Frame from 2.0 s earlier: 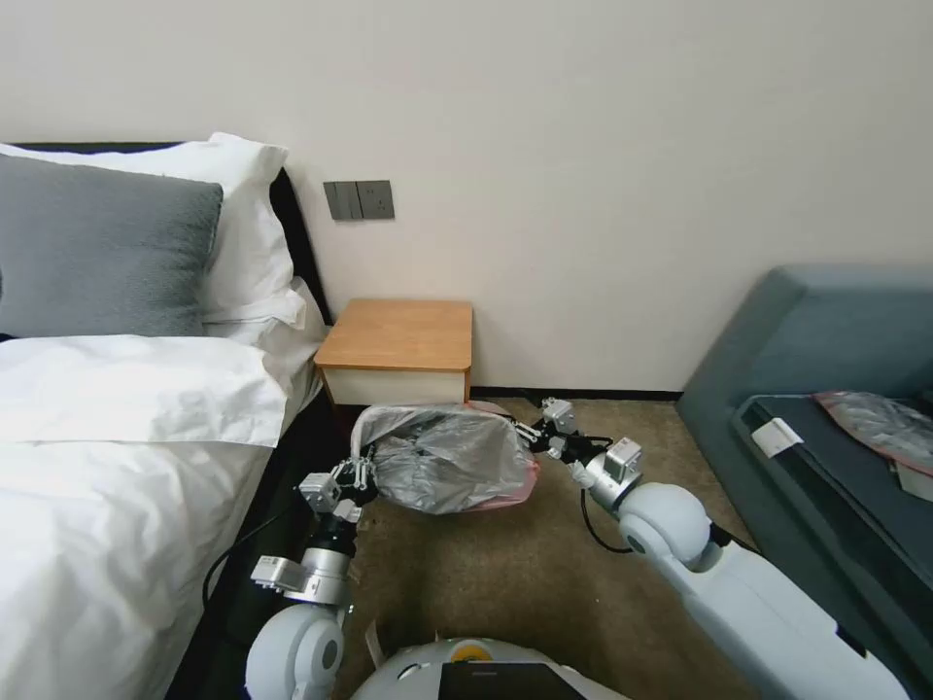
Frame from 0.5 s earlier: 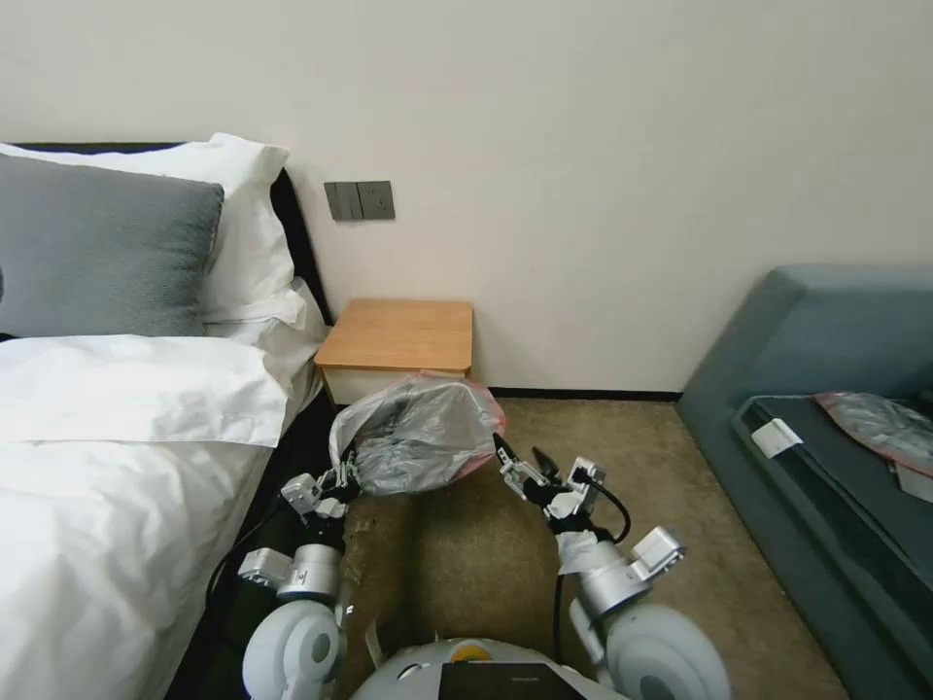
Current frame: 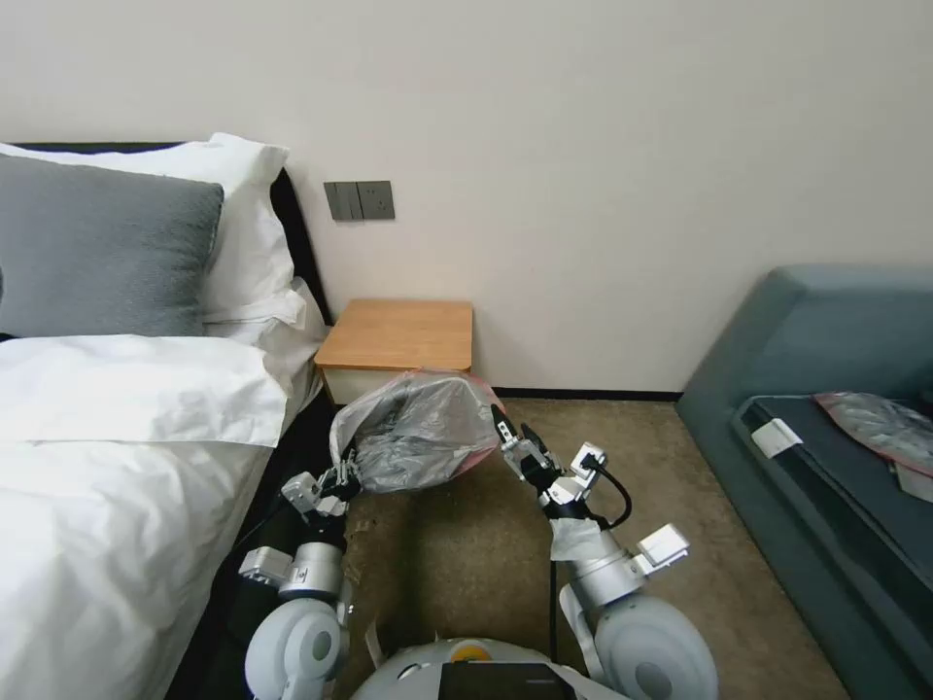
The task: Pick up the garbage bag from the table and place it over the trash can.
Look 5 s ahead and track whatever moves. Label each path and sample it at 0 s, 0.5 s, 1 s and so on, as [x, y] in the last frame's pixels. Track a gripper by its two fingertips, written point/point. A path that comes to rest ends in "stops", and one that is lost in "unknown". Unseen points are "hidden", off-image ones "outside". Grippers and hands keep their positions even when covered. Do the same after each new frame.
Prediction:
translucent garbage bag: [417, 430] [418, 430] [417, 429] [419, 425] [427, 423] [444, 427] [456, 436] [466, 441] [468, 448] [457, 451] [447, 446]
green trash can: [414, 436] [415, 436] [414, 435] [415, 431] [422, 430] [440, 434] [455, 439] [465, 444] [466, 451] [448, 456] [434, 453]
robot's left gripper: [350, 437]/[351, 437] [352, 438]/[353, 437] [351, 436]/[352, 436] [350, 435]/[352, 435] [357, 432]/[358, 431] [385, 444]/[386, 443] [394, 446]/[396, 445] [401, 448]/[402, 447] [398, 445]/[399, 444] [380, 448]/[381, 447] [357, 450]/[359, 449]
robot's right gripper: [522, 427]/[495, 409] [514, 424]/[485, 410] [506, 421]/[485, 412] [498, 415]/[493, 413] [503, 417]/[502, 417] [519, 414]/[519, 414] [539, 426]/[539, 426] [551, 432]/[551, 432] [566, 435]/[566, 435] [580, 422]/[563, 427] [603, 428]/[557, 446]

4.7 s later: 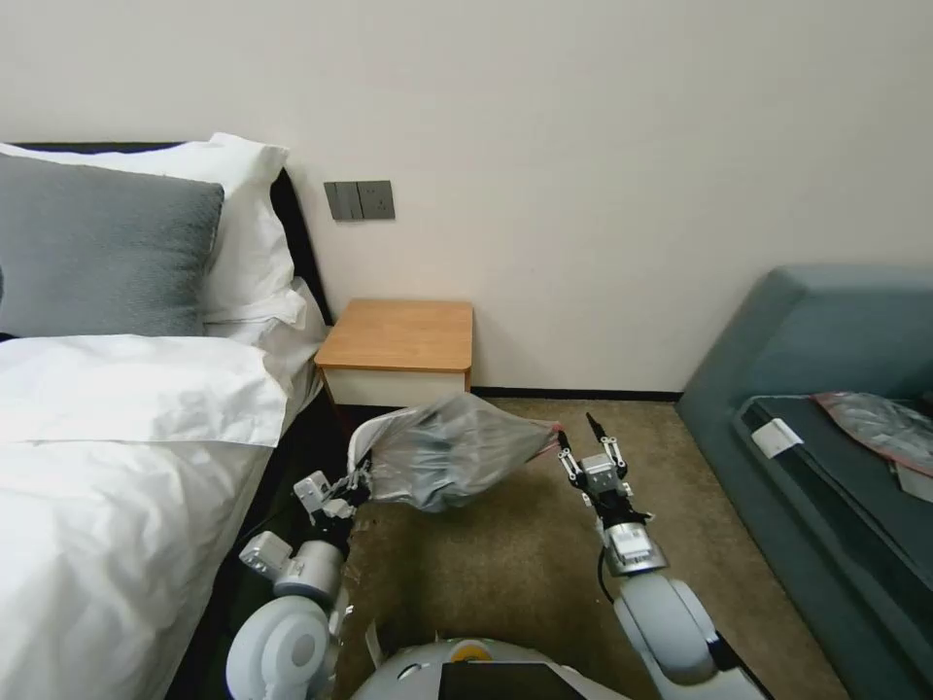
translucent garbage bag: [450, 451] [445, 443] [440, 436] [442, 449] [447, 468] [451, 486] [453, 490] [454, 490] [455, 492] [457, 501] [454, 521]
green trash can: [436, 456] [433, 451] [431, 446] [435, 458] [442, 475] [449, 491] [451, 495] [453, 497] [454, 498] [456, 507] [454, 528]
robot's left gripper: [362, 451]/[364, 450] [360, 446]/[362, 445] [372, 443]/[373, 442] [379, 461]/[381, 461] [389, 467]/[390, 467] [394, 471]/[396, 471] [395, 470]/[397, 469] [399, 470]/[401, 469] [397, 472]/[398, 471] [395, 487]/[397, 487] [396, 502]/[398, 502]
robot's right gripper: [590, 417]/[559, 427] [604, 436]/[555, 454] [586, 450]/[545, 466] [609, 395]/[553, 416] [495, 409]/[476, 436] [470, 463]/[470, 463] [449, 471]/[449, 472] [436, 484]/[436, 484] [442, 477]/[442, 477] [479, 445]/[479, 445] [546, 387]/[526, 395]

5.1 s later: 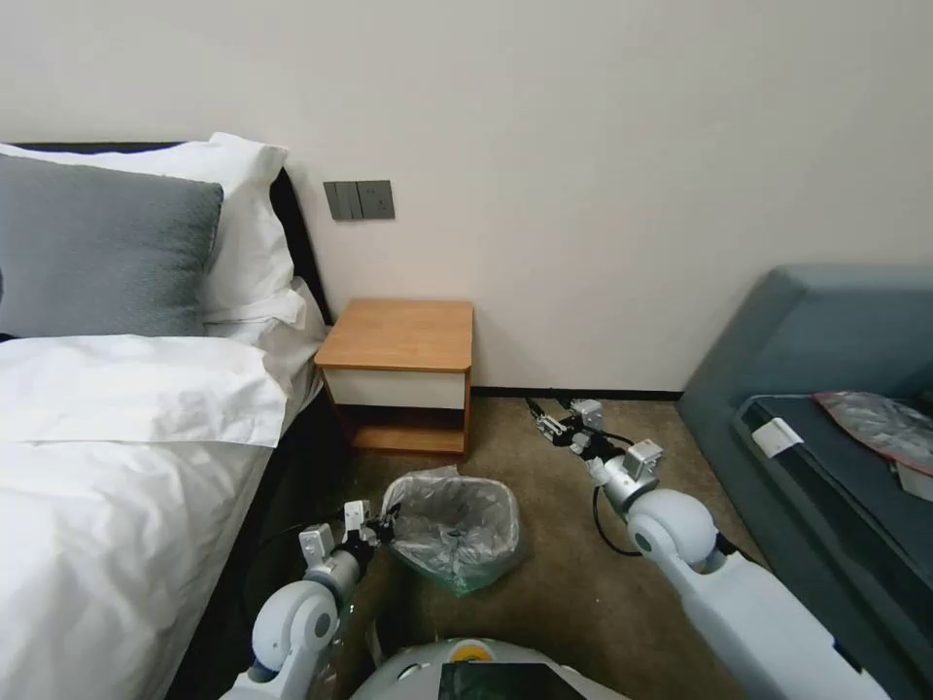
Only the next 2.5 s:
robot's left gripper: [397, 504]/[399, 504] [401, 513]/[403, 513] [400, 514]/[412, 511] [382, 508]/[415, 501] [338, 469]/[383, 468] [316, 463]/[362, 462]
robot's right gripper: [552, 391]/[528, 400] [547, 403]/[506, 418] [542, 409]/[501, 425] [554, 423]/[511, 434] [586, 441]/[539, 449] [602, 466]/[553, 472]

